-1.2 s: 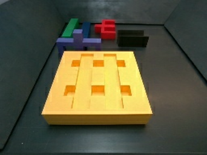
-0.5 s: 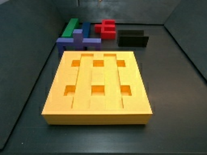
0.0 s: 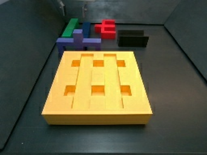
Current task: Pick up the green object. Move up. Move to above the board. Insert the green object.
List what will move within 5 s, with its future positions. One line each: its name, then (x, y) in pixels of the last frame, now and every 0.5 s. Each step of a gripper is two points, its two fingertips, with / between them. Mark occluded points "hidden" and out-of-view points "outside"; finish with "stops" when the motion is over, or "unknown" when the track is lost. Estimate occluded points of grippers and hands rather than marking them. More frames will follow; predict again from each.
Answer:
green rectangular bar: (71, 29) (71, 29) (71, 29) (70, 29) (69, 29) (69, 29) (68, 29) (68, 29) (67, 26) (67, 22) hidden
robot gripper: (64, 16)/(83, 17) (62, 21)/(81, 22) (60, 25)/(78, 26) (60, 27)/(76, 28) (61, 27)/(75, 29) (63, 28)/(73, 29) (64, 28)/(72, 30) (63, 28)/(72, 30) (62, 24)/(71, 26) (62, 18)/(72, 20) outside

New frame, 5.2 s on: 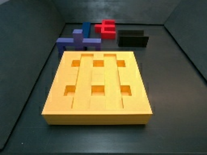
green rectangular bar: hidden hidden hidden hidden (84, 7) (85, 34) (86, 53) (83, 66) (79, 73) (80, 77) (81, 80)
robot gripper: outside outside outside outside outside (75, 26)/(99, 27) (77, 48)/(98, 48) (75, 62)/(93, 62) (71, 69)/(88, 69) (72, 72)/(90, 72) (74, 74)/(91, 75)

